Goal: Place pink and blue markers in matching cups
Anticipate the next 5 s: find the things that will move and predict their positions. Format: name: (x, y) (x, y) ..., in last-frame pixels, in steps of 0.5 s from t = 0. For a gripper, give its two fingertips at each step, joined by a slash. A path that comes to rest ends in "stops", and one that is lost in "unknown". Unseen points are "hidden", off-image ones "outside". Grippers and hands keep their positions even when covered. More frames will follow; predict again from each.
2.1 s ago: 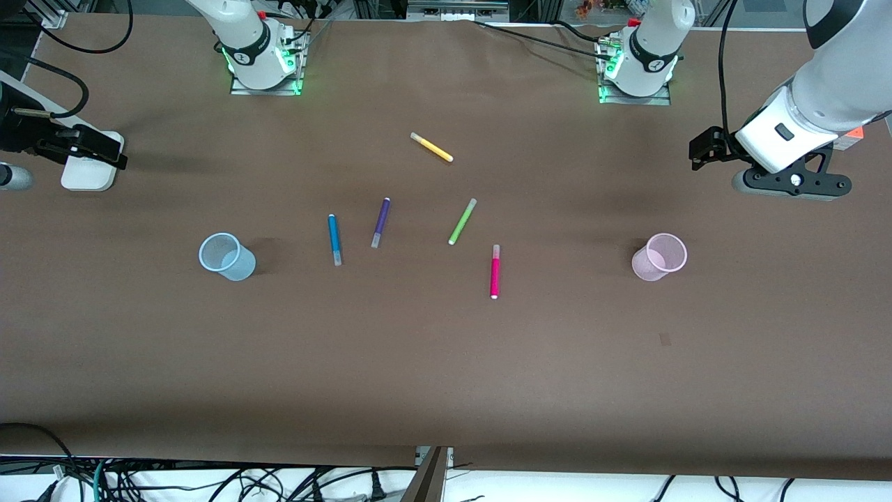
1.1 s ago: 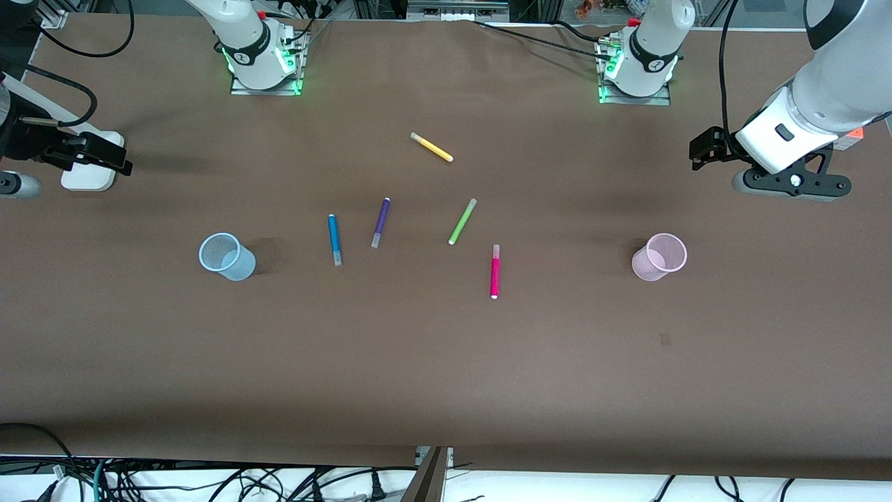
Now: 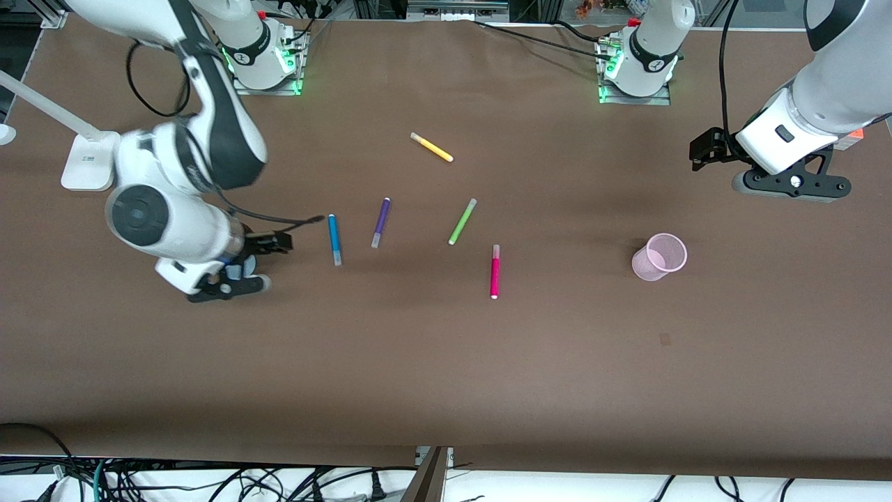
blue marker: (334, 240) (334, 240) (334, 240) (334, 240) (330, 244) (317, 255) hidden hidden (236, 268) (230, 260) (229, 255)
robot's left gripper: (695, 165)/(750, 171) (695, 165)/(750, 171) (695, 165)/(750, 171) (692, 164)/(747, 170) (645, 171)/(697, 177) (555, 205)/(600, 206) (509, 232)/(549, 233) (486, 245)/(523, 248) (480, 252)/(516, 257) (482, 260)/(515, 264) (493, 267)/(501, 267)
robot's right gripper: (238, 256)/(282, 249) (292, 277)/(329, 268) (313, 274)/(348, 264) (317, 271)/(343, 263) (330, 268)/(336, 266) (324, 283)/(330, 281) (292, 294)/(297, 289) (267, 284)/(270, 277) (251, 277)/(254, 270) (241, 269)/(242, 262) (241, 261)/(242, 254)

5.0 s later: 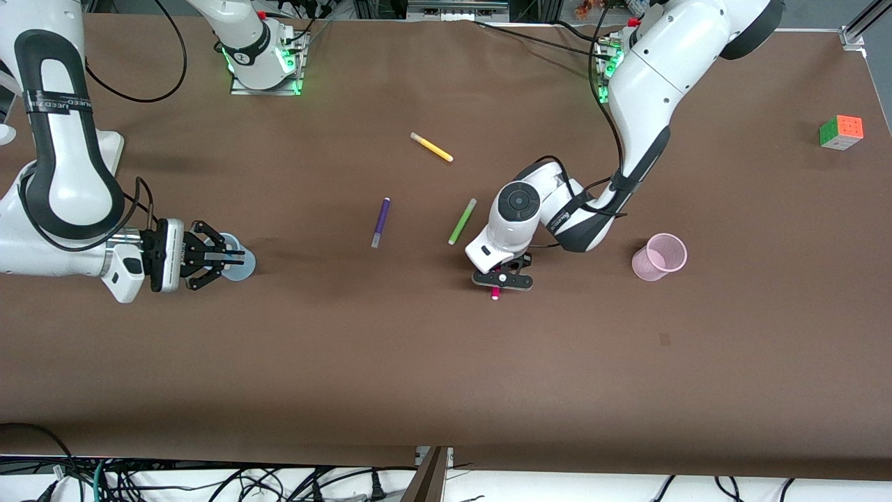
pink marker: (496, 273) (514, 281) (568, 274) (625, 272) (644, 269) (654, 260) (663, 251) (663, 250) (661, 254) stops
robot's left gripper: (493, 267)/(501, 267) (505, 276)/(512, 276) (563, 254)/(571, 256) (635, 258)/(642, 263) (648, 262)/(653, 269) (647, 256)/(649, 264) (658, 247)/(659, 255) (654, 245)/(654, 252) (662, 243)/(664, 264) (674, 235)/(684, 275) (695, 207)/(724, 242)
robot's right gripper: (241, 261)/(242, 254) (235, 258)/(236, 251) (222, 271)/(228, 240) (196, 279)/(217, 246) (183, 271)/(220, 255) (159, 233)/(206, 228) (96, 182)/(149, 180) (63, 167)/(116, 168) stops

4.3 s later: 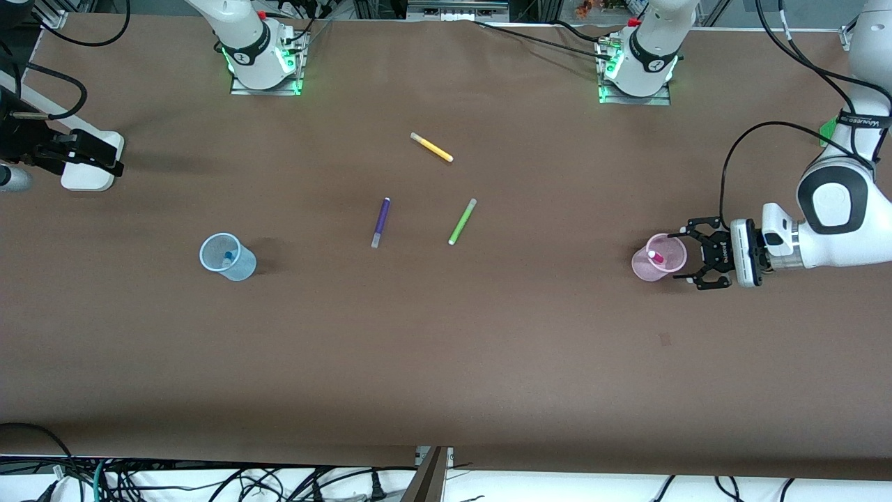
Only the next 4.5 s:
robot's left gripper: (669, 239)/(675, 275) (684, 217)/(703, 255) (702, 190)/(744, 218) (677, 175)/(730, 188) (670, 171)/(722, 182) (662, 168)/(715, 180) (665, 161)/(722, 171) (689, 152)/(747, 159) (687, 161)/(744, 167) (687, 161)/(745, 167)

